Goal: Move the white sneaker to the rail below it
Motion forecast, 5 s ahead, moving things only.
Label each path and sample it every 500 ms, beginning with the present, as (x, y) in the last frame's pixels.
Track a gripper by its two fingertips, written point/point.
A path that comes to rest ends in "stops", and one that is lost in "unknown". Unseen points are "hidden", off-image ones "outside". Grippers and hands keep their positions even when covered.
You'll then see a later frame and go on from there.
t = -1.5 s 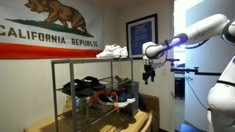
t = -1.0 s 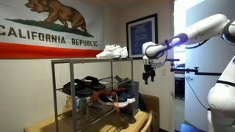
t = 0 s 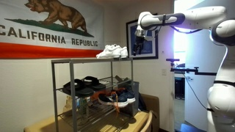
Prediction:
white sneaker: (117, 52) (117, 52) (117, 52) (117, 52) (117, 52) (117, 52) (117, 52) (117, 52) (117, 52) (118, 52) (129, 49)
gripper: (139, 54)/(135, 56) (131, 47)/(126, 48) (130, 39)/(125, 40) (129, 42)/(124, 43) (127, 45)/(122, 46) (128, 47)/(122, 48) (126, 47)/(121, 48) (126, 51)/(121, 52) (125, 54)/(123, 55) (124, 54)/(123, 54) (132, 48)/(132, 48)

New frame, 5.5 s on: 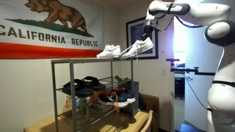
white sneaker: (140, 49) (149, 47) (150, 53) (143, 66) (138, 71) (132, 72) (127, 73) (121, 74) (116, 74) (116, 75) (117, 76)
gripper: (144, 48)/(144, 48) (153, 46)/(153, 45) (154, 52)/(154, 51) (146, 64)/(146, 64) (142, 69)/(141, 70) (137, 71)/(137, 71) (132, 72)/(132, 72) (127, 75)/(127, 75) (121, 72)/(121, 72) (123, 72)/(120, 72) (125, 70)/(118, 71)

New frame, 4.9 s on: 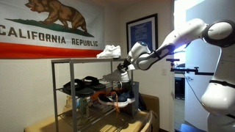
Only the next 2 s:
gripper: (125, 70)/(118, 71) (126, 69)/(119, 70) (128, 65)/(120, 67) (131, 64)/(125, 66) (138, 60)/(132, 62)

